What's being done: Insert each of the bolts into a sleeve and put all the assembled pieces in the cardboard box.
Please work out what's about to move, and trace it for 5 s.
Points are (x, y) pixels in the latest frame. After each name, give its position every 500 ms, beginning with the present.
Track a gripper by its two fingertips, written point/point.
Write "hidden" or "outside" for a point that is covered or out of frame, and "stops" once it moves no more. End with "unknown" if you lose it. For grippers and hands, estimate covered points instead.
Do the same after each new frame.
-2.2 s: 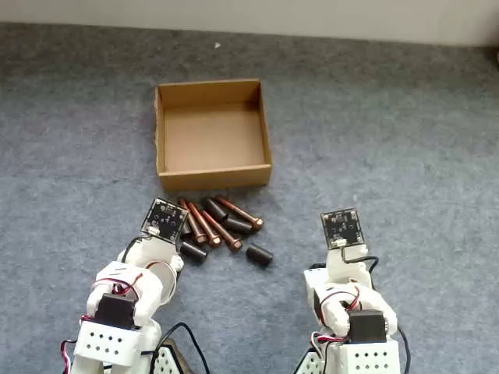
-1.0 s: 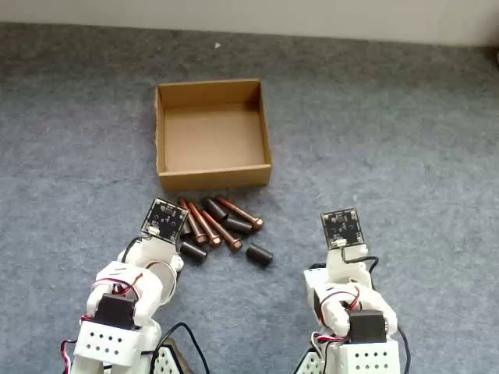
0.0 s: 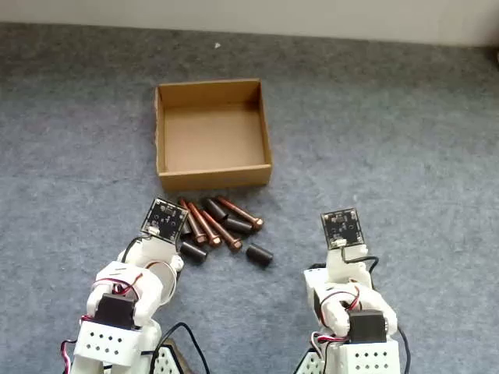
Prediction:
black sleeve: (260, 255) (260, 255) (260, 255) (260, 255) (260, 255) hidden hidden hidden hidden (303, 221) (315, 220)
left gripper: (156, 253)/(164, 256) (156, 253)/(164, 256) (127, 249)/(136, 250) (121, 248)/(139, 248) (114, 247)/(144, 243) (111, 246)/(143, 242) (111, 246)/(143, 242) (111, 246)/(143, 242) (106, 237)/(139, 233) (100, 218)/(130, 222) (113, 211)/(132, 232)
right gripper: (329, 263)/(338, 262) (329, 263)/(338, 262) (331, 252)/(341, 251) (316, 237)/(333, 230) (278, 247)/(300, 232) (250, 261)/(272, 244) (252, 260)/(269, 247) (261, 251)/(276, 241) (282, 231)/(297, 224) (296, 223)/(312, 219) (307, 221)/(324, 219)

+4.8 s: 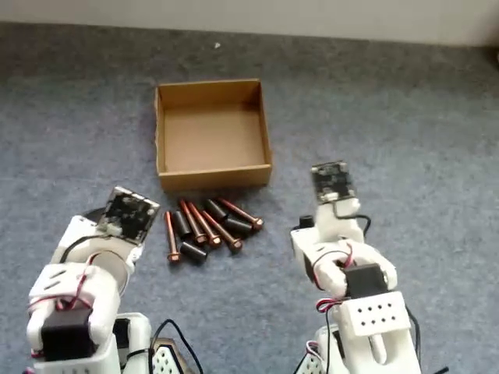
copper bolt: (171, 237) (171, 237) (171, 237) (171, 237) (172, 237) (185, 238) (224, 246) (232, 250) hidden hidden hidden
copper bolt: (205, 225) (205, 225) (205, 225) (205, 225) (205, 225) (206, 225) hidden (223, 216) hidden hidden hidden
copper bolt: (222, 231) (222, 231) (222, 231) (222, 231) (222, 231) (225, 229) (238, 218) (238, 217) hidden hidden hidden
copper bolt: (241, 213) (241, 213) (241, 213) (241, 213) (241, 213) (243, 210) (252, 201) stops
black sleeve: (307, 224) (327, 213) (330, 211) (330, 210) (330, 210) (333, 210) (347, 210) (362, 212) stops
black sleeve: (193, 252) (193, 252) (193, 252) (193, 252) (193, 252) (204, 251) (238, 247) hidden hidden hidden hidden
black sleeve: (216, 209) (216, 209) (216, 209) hidden hidden (218, 207) (228, 199) (228, 199) hidden hidden (228, 199)
black sleeve: (239, 225) (239, 225) (239, 225) (239, 225) (239, 225) (241, 222) (250, 210) (250, 210) hidden hidden (250, 210)
left gripper: (100, 210)/(126, 228) (132, 212)/(141, 238) (153, 215)/(153, 243) (165, 217)/(164, 245) (165, 219)/(165, 246) (179, 223)/(180, 249) (213, 231)/(216, 256) (222, 234)/(228, 259) (225, 235)/(232, 262) (229, 236)/(237, 264) (226, 240)/(235, 273)
right gripper: (299, 226)/(316, 223) (319, 214)/(336, 213) (322, 212)/(339, 213) (321, 210)/(339, 211) (321, 210)/(339, 211) (324, 210)/(342, 211) (338, 210)/(356, 213) (353, 210)/(371, 216) stops

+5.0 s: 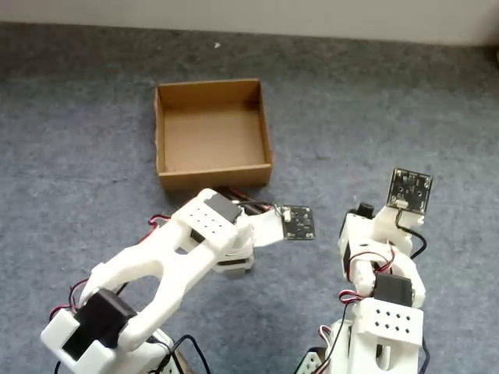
copper bolt: hidden hidden hidden hidden hidden hidden hidden (209, 191) (194, 173) (194, 168) (206, 177)
black sleeve: (364, 213) (364, 213) (364, 213) (364, 213) (364, 213) (365, 213) (357, 213) (305, 208) (276, 198) (239, 207) (221, 212)
left gripper: (226, 240)/(235, 273) (232, 240)/(246, 268) (232, 235)/(242, 263) (231, 247)/(235, 279) (240, 248)/(240, 274) (237, 238)/(239, 248) (221, 212)/(231, 219) (201, 183)/(218, 190) (178, 161)/(199, 161) (175, 156)/(198, 153) (187, 164)/(209, 161)
right gripper: (355, 211)/(373, 217) (355, 211)/(373, 217) (355, 211)/(373, 217) (355, 211)/(373, 217) (355, 211)/(373, 217) (355, 211)/(373, 217) (347, 212)/(366, 216) (294, 210)/(314, 207) (264, 200)/(285, 194) (226, 209)/(247, 197) (209, 217)/(227, 199)

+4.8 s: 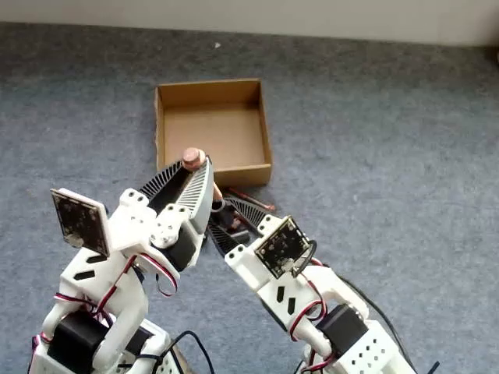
copper bolt: (204, 175) (207, 182) (227, 195) (248, 208) (254, 197) (240, 151) (238, 142) hidden (256, 140) stops
black sleeve: (221, 213) (221, 210) (235, 212) (248, 213) (251, 195) (239, 148) (235, 139) hidden (258, 152) stops
left gripper: (185, 161)/(208, 158) (189, 169)/(211, 166) (164, 181)/(189, 179) (138, 193)/(167, 192) (121, 209)/(147, 209) (116, 230)/(129, 230) (114, 238)/(122, 238) stops
right gripper: (208, 217)/(227, 200) (210, 217)/(226, 198) (223, 217)/(240, 200) (236, 216)/(255, 203) (240, 197)/(259, 186) (229, 150)/(247, 142) (228, 141)/(244, 134) (237, 150)/(260, 139) (237, 207)/(259, 192) (234, 221)/(252, 203) (231, 234)/(244, 213)

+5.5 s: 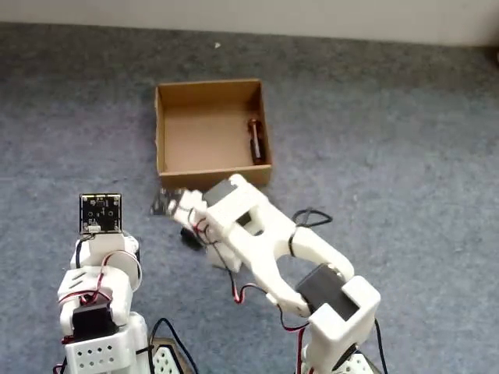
black sleeve: hidden hidden hidden (292, 227) (300, 223) (308, 218) (317, 214) (317, 214) (317, 214) (317, 214) (320, 208)
left gripper: (115, 238)/(123, 238) (115, 238)/(123, 238) (118, 236)/(127, 238) (121, 228)/(133, 235) (146, 221)/(156, 235) (170, 214)/(179, 236) (195, 207)/(202, 236) (200, 213)/(205, 233) (205, 212)/(209, 224) (195, 199)/(202, 208) (175, 182)/(188, 189)
right gripper: (228, 247)/(237, 224) (233, 240)/(239, 226) (244, 224)/(257, 213) (285, 229)/(301, 223) (293, 225)/(309, 219) (301, 220)/(317, 216) (309, 216)/(325, 213) (309, 216)/(325, 213) (309, 216)/(325, 213) (309, 216)/(326, 213) (310, 210)/(330, 208)

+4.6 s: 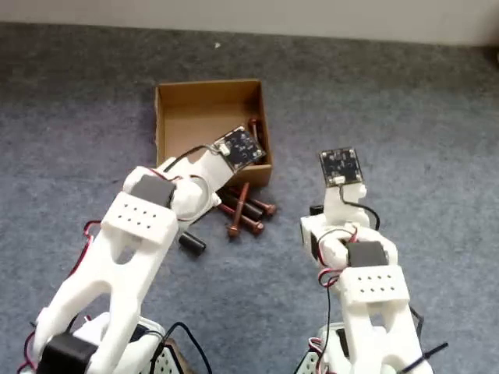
copper bolt: hidden hidden hidden hidden (208, 184) (214, 182) (219, 192) (225, 202) (240, 210) (261, 208) (274, 207)
black sleeve: (317, 214) (321, 206) (288, 207) (255, 208) (233, 210) (228, 212) (231, 209) (233, 208) (240, 208) (261, 207) (273, 206)
left gripper: (192, 196)/(200, 205) (171, 178)/(185, 185) (176, 177)/(193, 181) (181, 175)/(202, 177) (188, 173)/(211, 173) (196, 171)/(220, 171) (202, 180)/(225, 181) (211, 190)/(234, 194) (205, 194)/(226, 201) (171, 188)/(183, 192) (151, 185)/(157, 186)
right gripper: (310, 217)/(326, 213) (310, 209)/(331, 206) (277, 211)/(298, 204) (244, 214)/(265, 201) (222, 218)/(241, 201) (217, 225)/(232, 205) (221, 221)/(236, 201) (223, 218)/(240, 198) (230, 215)/(250, 197) (249, 210)/(270, 196) (260, 207)/(281, 196)

